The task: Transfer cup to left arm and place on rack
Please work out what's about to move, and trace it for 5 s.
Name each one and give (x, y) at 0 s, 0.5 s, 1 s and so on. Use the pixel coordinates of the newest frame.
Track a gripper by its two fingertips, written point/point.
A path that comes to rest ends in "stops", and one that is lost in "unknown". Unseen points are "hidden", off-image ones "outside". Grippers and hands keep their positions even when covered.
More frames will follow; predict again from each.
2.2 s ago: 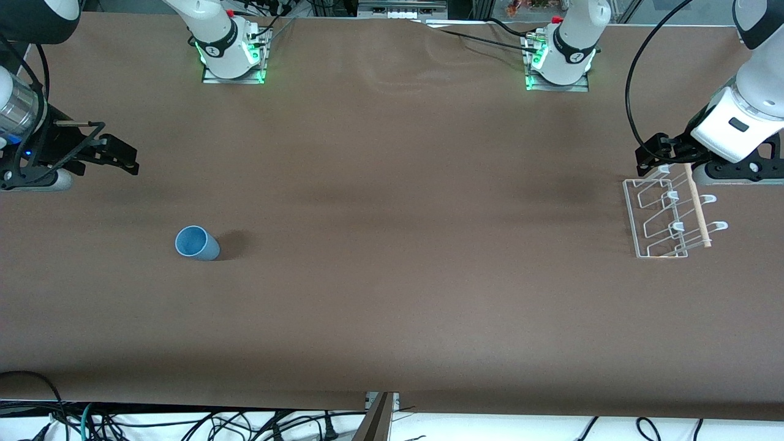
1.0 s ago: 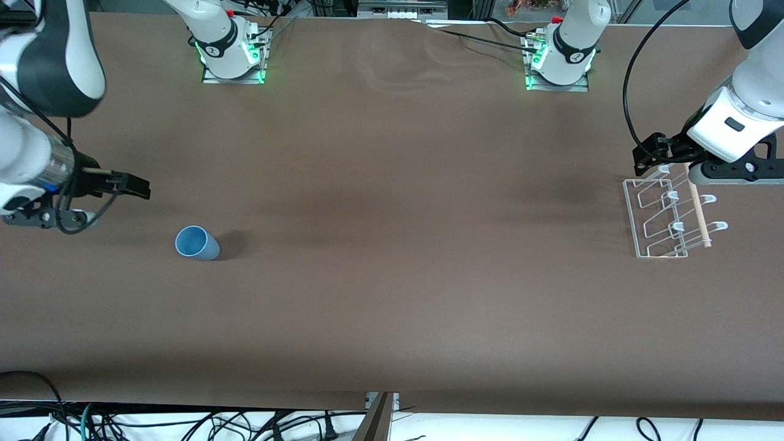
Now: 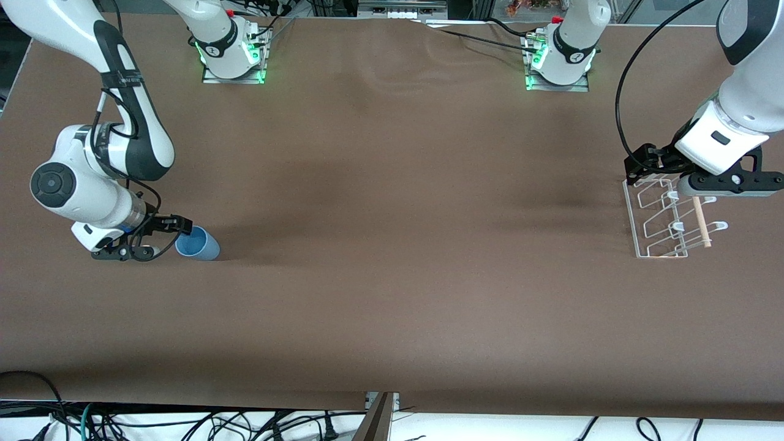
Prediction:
blue cup: (197, 243) (197, 243) (196, 244) (214, 246) (276, 247) (344, 240) (382, 232) (421, 223) (437, 217) (439, 216) (443, 214)
robot's left gripper: (629, 181)/(679, 181) (629, 183)/(678, 184) (629, 183)/(678, 184) (629, 183)/(678, 184) (590, 164)/(636, 169) (549, 161)/(587, 182) (495, 167)/(523, 204) (465, 189)/(479, 233) (442, 202)/(456, 246) (434, 206)/(444, 242) (436, 206)/(446, 242)
robot's right gripper: (151, 231)/(186, 231) (159, 240)/(192, 240) (175, 243)/(184, 243) (186, 250)/(188, 250) (253, 248)/(255, 248) (344, 237)/(345, 237) (393, 224)/(395, 225) (416, 214)/(417, 214) (425, 208)/(426, 209) (425, 208)/(426, 209) (408, 208)/(422, 223)

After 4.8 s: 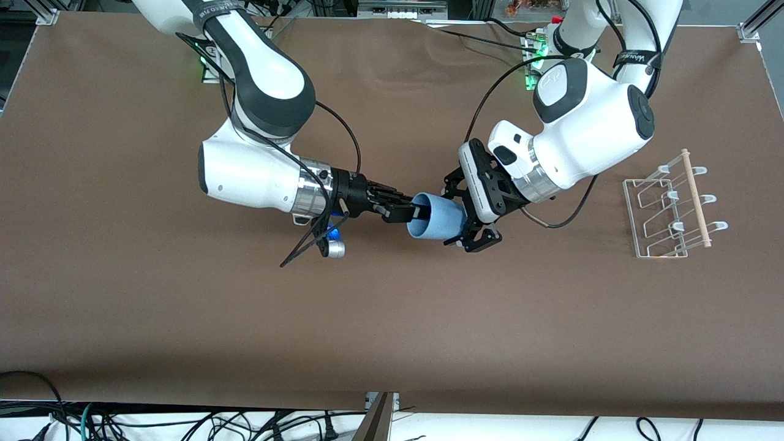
blue cup: (439, 217) (455, 210) (514, 208) hidden (681, 175) hidden (697, 185) (694, 184) (688, 184) hidden hidden
robot's left gripper: (435, 208)/(445, 243) (453, 200)/(461, 235) (509, 191)/(517, 224) (600, 190)/(615, 221) (666, 158)/(692, 184) (697, 161)/(726, 183) (685, 170)/(711, 191) (684, 169)/(708, 190) (681, 168)/(706, 191) (670, 169)/(702, 194) (621, 173)/(662, 186)
robot's right gripper: (421, 205)/(429, 213) (379, 212)/(395, 232) (288, 223)/(312, 237) (191, 228)/(228, 232) (127, 214)/(174, 215) (72, 188)/(124, 193) (70, 184)/(122, 184) stops

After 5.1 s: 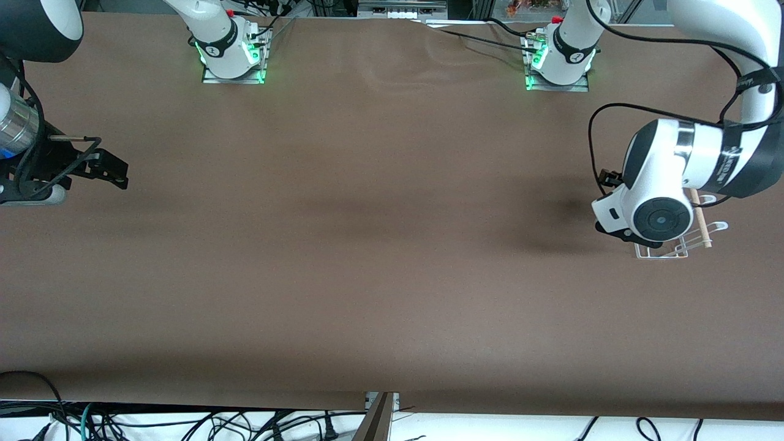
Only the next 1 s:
robot's left gripper: (615, 175)/(657, 186) (600, 198)/(645, 204) (613, 185)/(659, 190)

